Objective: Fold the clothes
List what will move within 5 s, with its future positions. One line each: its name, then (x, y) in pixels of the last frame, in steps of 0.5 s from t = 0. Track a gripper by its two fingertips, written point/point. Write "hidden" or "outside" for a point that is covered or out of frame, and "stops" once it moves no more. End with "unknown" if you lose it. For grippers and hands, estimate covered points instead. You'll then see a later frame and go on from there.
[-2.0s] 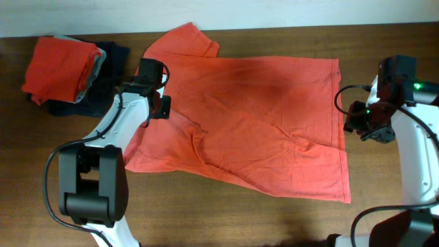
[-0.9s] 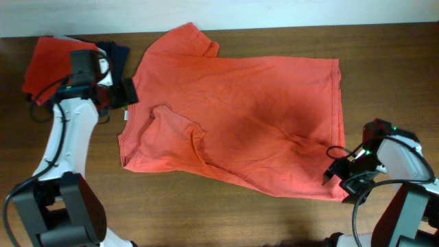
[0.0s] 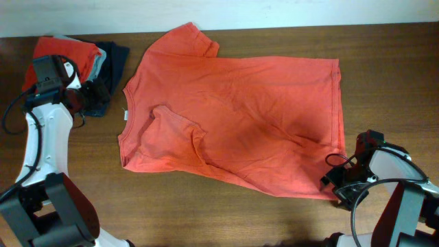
orange-red T-shirt: (237, 117) (237, 117) (237, 117) (237, 117) (237, 117) (237, 117) (238, 117) (238, 112) (237, 105) (237, 99) (237, 93)
robot's left gripper: (73, 105)/(105, 91) (83, 124)/(112, 107) (106, 158)/(131, 138) (126, 175)/(133, 169) (128, 177)/(138, 167) (131, 172)/(134, 169) (132, 172)/(132, 172) (127, 168)/(128, 167) (120, 149)/(121, 149) (116, 119)/(116, 119) (124, 102)/(124, 102)
robot's right gripper: (322, 190)/(337, 206) (328, 192)/(332, 196) (331, 193)/(331, 193) (331, 192)/(331, 193) (330, 192)/(331, 193) (331, 192)/(331, 192) (332, 193)/(332, 194) (337, 188)/(337, 188) (343, 174)/(344, 174) (347, 155)/(347, 155) (351, 139)/(352, 139)

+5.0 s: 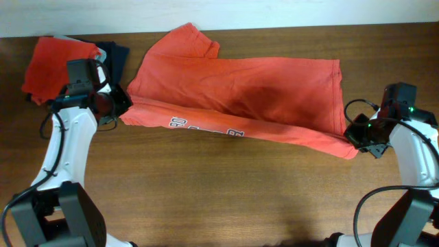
robot's left gripper: (124, 102)/(124, 102) (123, 98)/(124, 98) (124, 96)/(124, 96) (126, 99)/(126, 99) (110, 93)/(132, 80) (129, 76)/(131, 75) (156, 87)/(156, 87) (159, 106)/(159, 106) (156, 107)/(156, 107) (155, 109)/(155, 109) (147, 70)/(156, 70)
robot's right gripper: (351, 139)/(352, 139) (350, 120)/(350, 120) (340, 119)/(340, 119) (338, 114)/(338, 114) (331, 93)/(357, 106) (329, 103)/(344, 108) (309, 114)/(309, 114) (286, 111)/(286, 111) (281, 120)/(282, 120) (290, 84)/(290, 84) (301, 101)/(301, 101)

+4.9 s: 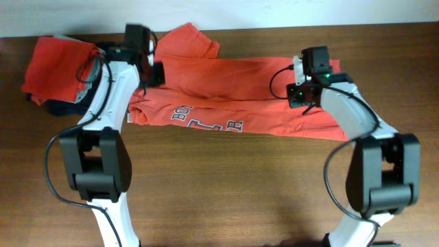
robot's left gripper: (149, 77)/(155, 76) (149, 75)/(166, 77) (157, 87)/(164, 87) (144, 83)/(164, 85) (142, 88)/(158, 90) (146, 90)/(153, 91) (141, 77)/(144, 78) (134, 85)/(155, 89) (142, 88)/(160, 93) (144, 89)/(158, 93) (148, 91)/(156, 93)
robot's right gripper: (299, 97)/(299, 97) (311, 114)/(311, 114) (310, 122)/(310, 122) stops

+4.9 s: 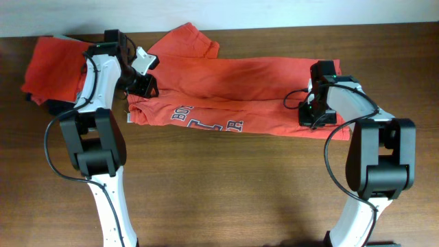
orange-red T-shirt: (237, 90) (237, 90) (237, 90) (236, 89) (236, 89) (236, 89) (237, 90) (236, 95) (241, 105) stops
robot's left gripper: (148, 91)/(157, 93) (151, 92)/(153, 92) (146, 82)/(146, 82) (135, 72)/(151, 73) (137, 67)/(150, 66) (145, 89)/(145, 89) (152, 99)/(152, 99) (147, 116)/(147, 116) (149, 130)/(149, 130) (152, 135)/(152, 135) (150, 108)/(152, 108)
robot's right gripper: (309, 124)/(309, 124) (309, 124)/(309, 124) (309, 124)/(309, 124) (309, 124)/(309, 124) (309, 124)/(309, 124) (302, 112)/(303, 112) (299, 121)/(299, 121) (307, 129)/(307, 128) (324, 146)/(324, 146) (324, 147)/(324, 147) (326, 111)/(326, 111)

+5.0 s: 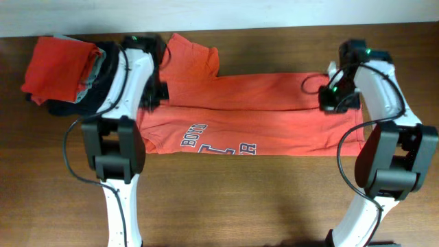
robot's left gripper: (150, 108)/(152, 108) (144, 27)/(169, 26) (153, 30)/(175, 31) (157, 40)/(176, 42) (163, 47)/(175, 49) (168, 48)/(171, 49) (161, 39)/(175, 41) (164, 40)/(183, 43) (177, 42)/(184, 44) stops
robot's right gripper: (326, 111)/(326, 111) (324, 90)/(340, 91) (324, 81)/(340, 82) (324, 81)/(341, 82) (327, 82)/(342, 82) (338, 79)/(341, 79) (340, 81)/(341, 81) (336, 81)/(338, 81) (336, 81)/(338, 82) (336, 82)/(338, 82) (335, 80)/(343, 80)

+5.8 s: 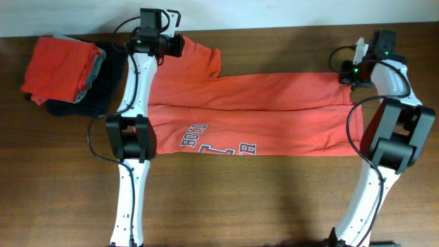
robot's left gripper: (174, 40)/(184, 42) (174, 40)/(184, 42) (169, 31)/(186, 35) (178, 42)/(193, 47) (185, 45)/(185, 45) (182, 43)/(182, 43) (178, 48)/(178, 48) (174, 51)/(174, 51) (173, 62)/(173, 62) (172, 69)/(172, 69) (170, 66)/(170, 66)
robot's right gripper: (338, 76)/(351, 79) (339, 74)/(341, 74) (339, 73)/(339, 73) (339, 74)/(339, 74) (339, 74)/(339, 74) (338, 75)/(338, 75) (336, 79)/(336, 79) (340, 73)/(340, 73) (340, 78)/(340, 78) (341, 80)/(341, 80) (345, 82)/(345, 82)

